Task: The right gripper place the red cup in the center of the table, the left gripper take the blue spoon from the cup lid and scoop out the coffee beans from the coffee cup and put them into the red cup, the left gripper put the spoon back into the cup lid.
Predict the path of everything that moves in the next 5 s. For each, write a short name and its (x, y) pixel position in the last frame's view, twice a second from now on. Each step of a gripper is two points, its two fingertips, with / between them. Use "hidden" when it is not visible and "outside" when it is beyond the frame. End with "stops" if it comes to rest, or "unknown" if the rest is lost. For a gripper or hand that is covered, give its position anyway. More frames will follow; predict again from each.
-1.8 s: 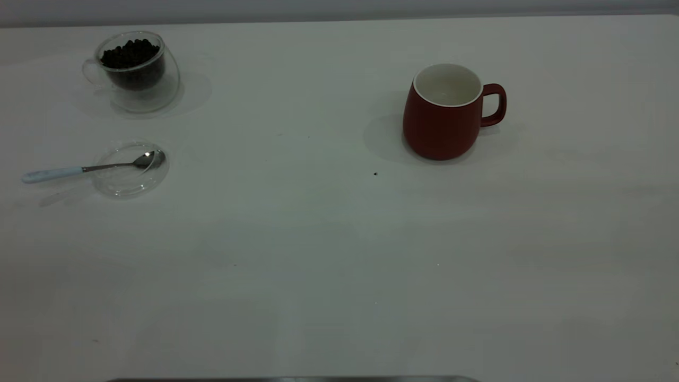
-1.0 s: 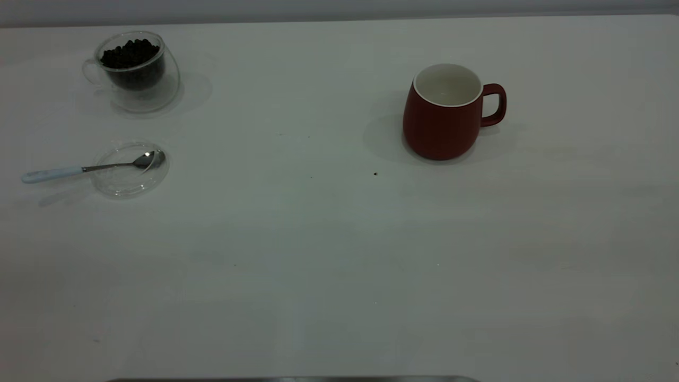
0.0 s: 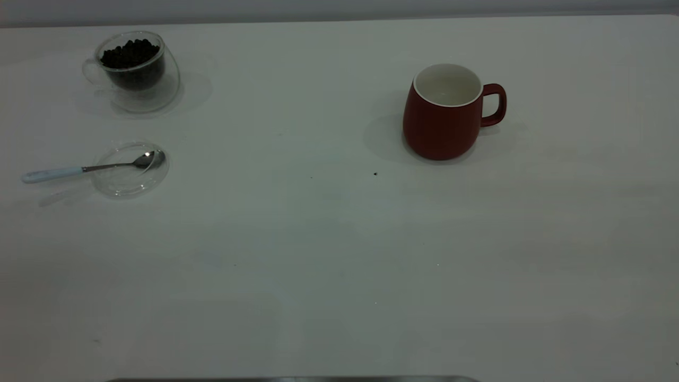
red cup: (448, 111) (448, 111) (448, 111) (448, 111) (448, 111) (448, 111) (438, 112) (428, 112) (406, 113) (365, 114) (337, 112)
robot's right gripper: outside outside outside outside (582, 31)/(623, 40) (546, 65)/(582, 75) (525, 100)/(556, 114) (494, 104)/(525, 118) (442, 122)/(474, 133) (391, 143)/(424, 147) (375, 157)/(406, 158)

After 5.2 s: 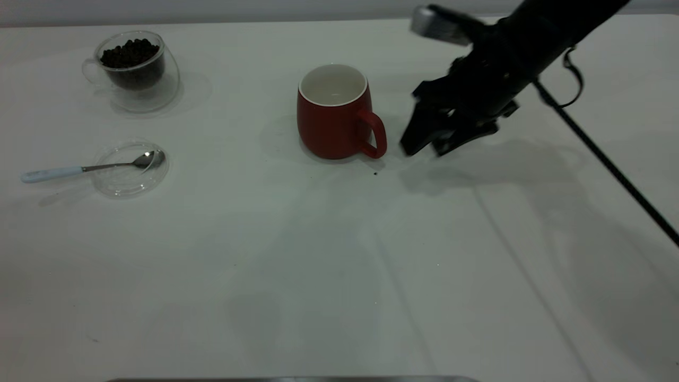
red cup: (337, 112) (337, 112) (320, 115) stops
robot's right gripper: (404, 149)/(434, 151) (391, 96)/(422, 100) (361, 110)/(393, 112) (372, 121)/(402, 118) outside outside outside outside outside stops

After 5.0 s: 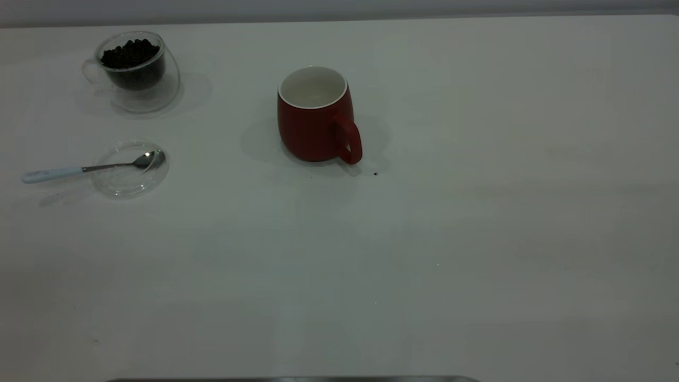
robot's left gripper: outside outside outside outside outside outside outside/(12, 163) (19, 178)/(43, 153) (26, 178)/(47, 151) outside/(12, 186) outside

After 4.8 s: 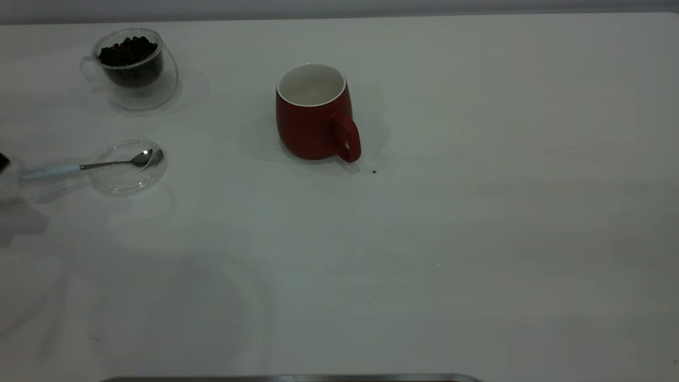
blue-handled spoon: (93, 168) (93, 168) (93, 168) (93, 168) (93, 168) (93, 168) (93, 168) (93, 168) (95, 165) (95, 158) (94, 151)
robot's left gripper: outside/(0, 171) outside outside outside outside/(16, 169) (27, 187)/(46, 165) (27, 181)/(46, 159) (35, 194)/(54, 171) (41, 177)/(53, 158) (44, 175)/(52, 163) (52, 162)/(55, 155)

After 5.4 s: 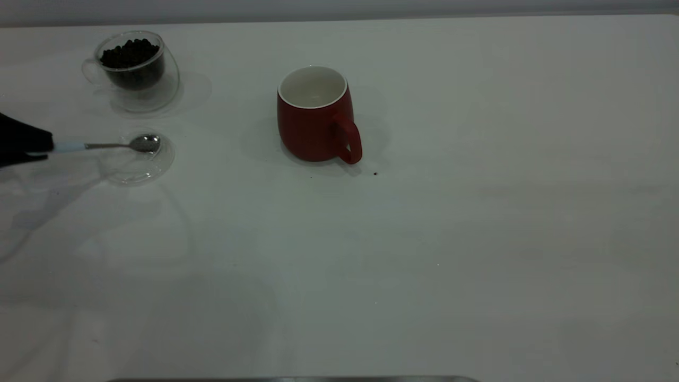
blue-handled spoon: (93, 145) (82, 111) (71, 77) (64, 50) (69, 52) (75, 54) (79, 54) (72, 41) (74, 40) (101, 51) (143, 59)
robot's left gripper: (45, 151)/(48, 145) (8, 105)/(10, 97) outside (16, 55)/(17, 47) (35, 59)/(37, 52) (56, 67)/(58, 60) (29, 60)/(29, 52) (21, 51)/(20, 42) (24, 52)/(23, 43) (30, 56)/(29, 48) (88, 64)/(88, 56)

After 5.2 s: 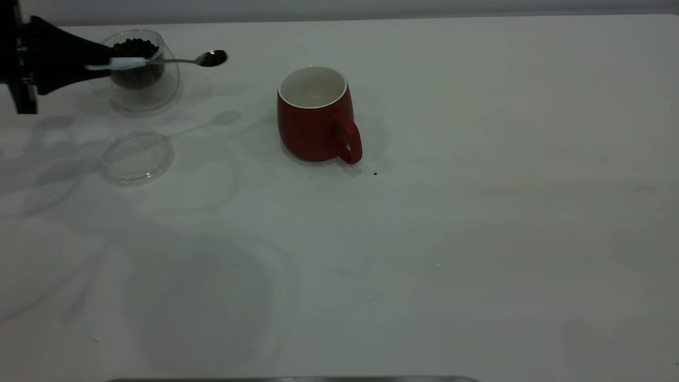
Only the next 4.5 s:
blue-handled spoon: (156, 62) (199, 67) (232, 57) (248, 52) (249, 66) (250, 75) (250, 69) (250, 63) hidden hidden
robot's left gripper: (105, 65)/(105, 57) (153, 69)/(153, 61) (188, 69)/(188, 61) (204, 55)/(204, 47) (203, 66)/(204, 59) (201, 75)/(203, 70) (201, 65)/(203, 63) (200, 63)/(202, 61) (198, 50)/(199, 44) outside

